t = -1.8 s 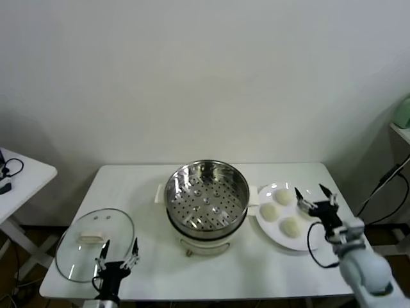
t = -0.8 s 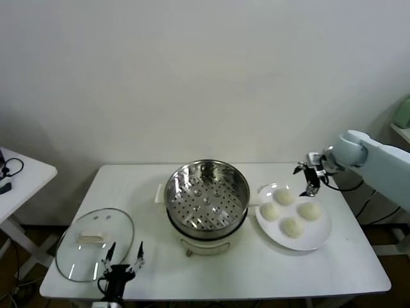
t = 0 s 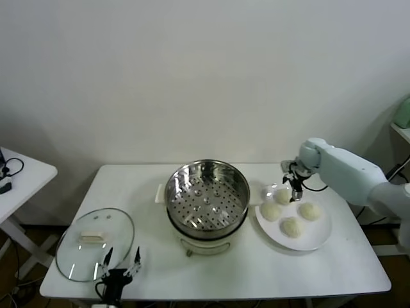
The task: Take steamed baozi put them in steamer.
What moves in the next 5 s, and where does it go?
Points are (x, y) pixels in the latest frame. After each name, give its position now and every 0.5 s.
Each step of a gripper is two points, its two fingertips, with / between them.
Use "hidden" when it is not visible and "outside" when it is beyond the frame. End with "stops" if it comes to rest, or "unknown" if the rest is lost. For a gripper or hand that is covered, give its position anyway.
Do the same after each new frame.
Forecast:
white steamed baozi: (284, 196) (282, 191) (267, 170) (230, 160) (212, 176) (208, 181) stops
robot's left gripper: (111, 250)/(137, 248) (111, 251)/(136, 249) (109, 251)/(135, 250) (110, 250)/(136, 249) (109, 251)/(135, 250) (108, 252)/(134, 250) (107, 253)/(133, 252) (108, 255)/(134, 254) (107, 260)/(133, 259) stops
robot's right gripper: (283, 186)/(289, 205) (284, 189)/(289, 202) (262, 150)/(270, 164) (215, 156)/(231, 167) (202, 175)/(219, 180) (196, 178)/(217, 183) (229, 154)/(249, 169) (268, 177)/(277, 199) (272, 199)/(277, 220) (274, 204)/(276, 221) (275, 201)/(276, 215)

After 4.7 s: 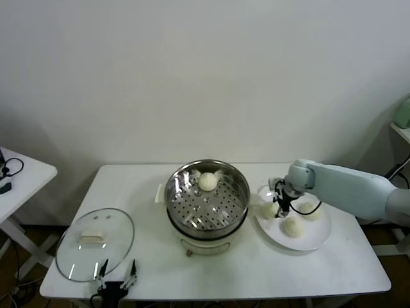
white steamed baozi: (270, 210) (275, 200) (261, 163) (221, 177) (188, 190) (185, 195) stops
white steamed baozi: (292, 227) (292, 227) (292, 227) (292, 227) (292, 227) (292, 227) (292, 227) (292, 227) (292, 226) (292, 224) (287, 214)
robot's left gripper: (107, 261)/(133, 261) (109, 261)/(135, 261) (113, 259)/(139, 260) (109, 259)/(136, 260) (110, 261)/(135, 262) (110, 262)/(136, 263) (110, 262)/(136, 263) (112, 265)/(138, 266) (112, 268)/(137, 269) stops
robot's right gripper: (274, 204)/(276, 219) (280, 193)/(281, 208) (262, 156)/(262, 172) (214, 166)/(215, 182) (189, 187)/(190, 202) (188, 186)/(190, 208) (235, 170)/(242, 194) (285, 195)/(292, 218) (293, 213)/(299, 236) (292, 220)/(297, 239) (290, 213)/(295, 229)

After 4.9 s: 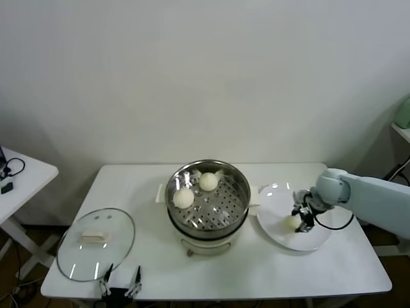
white steamed baozi: (292, 223) (267, 178) (220, 201) (205, 220) stops
white steamed baozi: hidden (309, 211) (309, 211) (309, 211) (309, 211) (309, 211) (309, 211) (309, 211) (294, 199) (269, 178) (247, 174)
robot's right gripper: (291, 218)/(295, 233) (262, 172)/(273, 189) (213, 197)/(230, 209) (197, 217)/(215, 224) (194, 200)/(219, 211) (267, 170)/(284, 191) (304, 191)/(315, 213) (307, 200)/(316, 221) (308, 203)/(313, 218) (285, 168)/(289, 184) (243, 166)/(246, 184)

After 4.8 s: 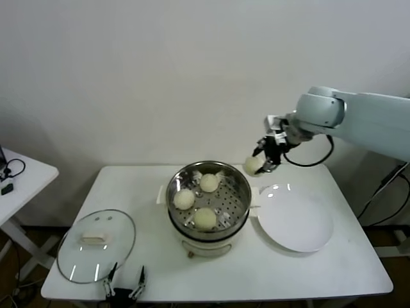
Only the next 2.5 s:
white steamed baozi: (254, 166) (237, 186) (230, 197) (229, 201) stops
robot's left gripper: (118, 272)/(143, 275) (115, 270)/(140, 272) (109, 261)/(136, 261) (100, 247)/(129, 246) (100, 238)/(129, 237) (98, 238)/(127, 237)
robot's right gripper: (255, 159)/(258, 177) (234, 181)/(237, 198) (229, 185)/(233, 205) (228, 165)/(228, 189) (247, 137)/(233, 158) (291, 158)/(269, 169)

